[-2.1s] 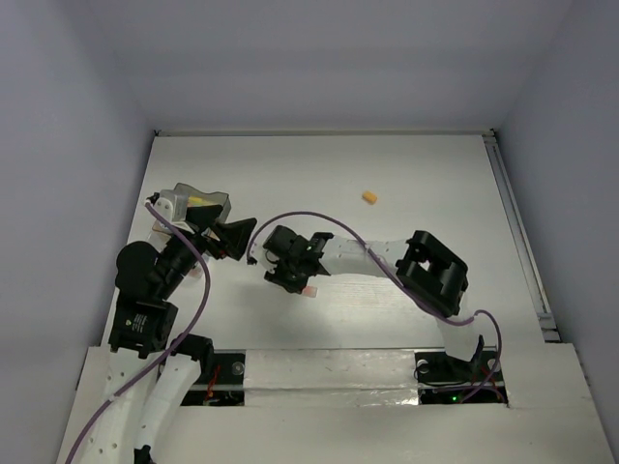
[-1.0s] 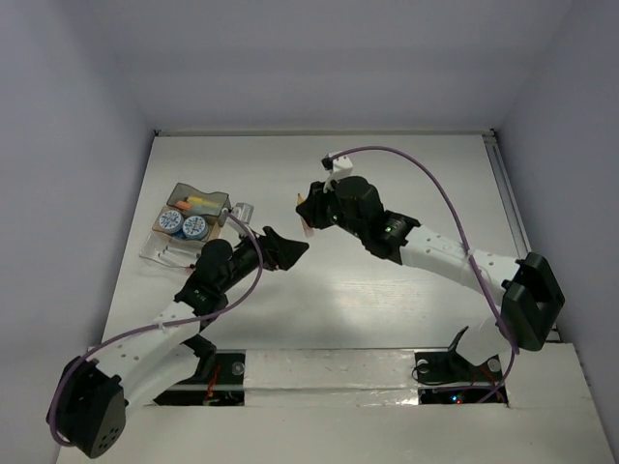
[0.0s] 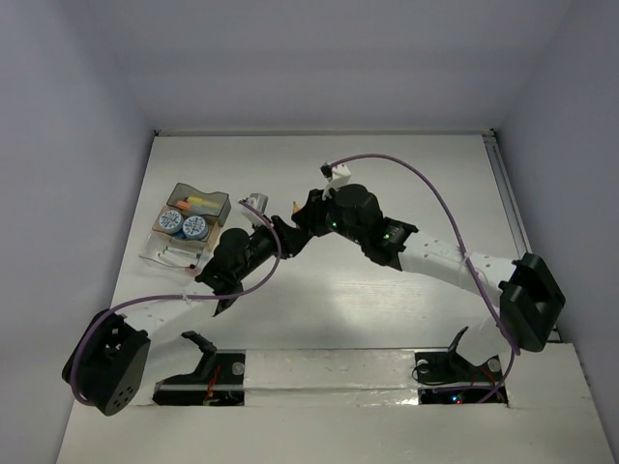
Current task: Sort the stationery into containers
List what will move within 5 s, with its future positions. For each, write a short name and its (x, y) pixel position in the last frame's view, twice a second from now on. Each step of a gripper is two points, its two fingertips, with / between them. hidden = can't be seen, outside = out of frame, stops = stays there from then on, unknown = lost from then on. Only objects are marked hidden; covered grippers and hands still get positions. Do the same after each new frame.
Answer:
orange highlighter cap: hidden hidden (369, 197) (369, 197) (369, 197) (369, 197) (371, 192) (374, 196) (313, 207) (300, 203) (297, 210)
left gripper: (312, 232)/(302, 243) (310, 230)/(306, 235) (309, 234)/(305, 239) (310, 241)/(306, 245) (310, 241)/(306, 245) (310, 241)/(306, 245) (310, 241)/(306, 245) (311, 241)/(306, 245) (313, 245)/(308, 250) (312, 244)/(307, 249) (309, 242)/(304, 247)
right gripper: (291, 217)/(301, 218) (291, 215)/(305, 213) (370, 183)/(375, 195) (347, 209)/(367, 212) (350, 201)/(367, 204) (353, 192)/(368, 196) (361, 191)/(378, 192) (368, 195)/(379, 196) (306, 198)/(314, 206) (293, 193)/(302, 202) (290, 200)/(299, 208)

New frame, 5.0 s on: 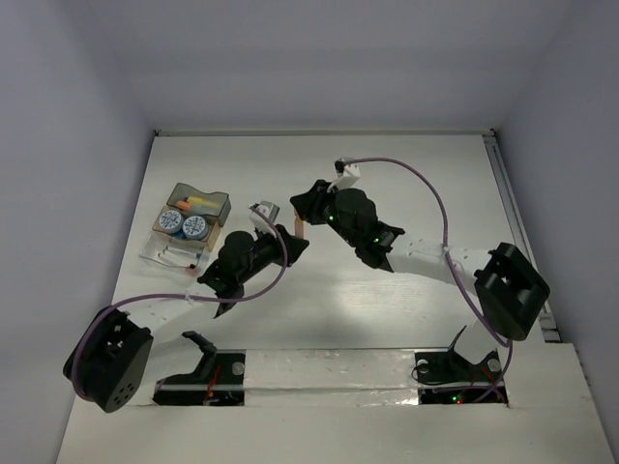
orange highlighter: (299, 229) (297, 233) (297, 239) (303, 244) (307, 247) (309, 246) (297, 196) (201, 171) hidden hidden (208, 204)
orange highlighter cap: (297, 210) (294, 217) (292, 222) hidden hidden (306, 233) (293, 183) (192, 162) hidden hidden hidden
left gripper: (309, 242)/(305, 246) (306, 245)/(302, 250) (307, 252)/(302, 256) (314, 258)/(308, 262) (318, 262)/(312, 264) (319, 264)/(314, 264) (312, 211)/(306, 215) (223, 179)/(219, 185) (218, 194)/(214, 203) (215, 196)/(212, 207) (217, 175)/(180, 157)
right gripper: (290, 200)/(299, 208) (287, 206)/(296, 215) (289, 214)/(297, 223) (295, 221)/(303, 228) (299, 224)/(307, 231) (303, 223)/(310, 232) (322, 246)/(340, 273) (352, 260)/(364, 286) (350, 270)/(364, 295) stops

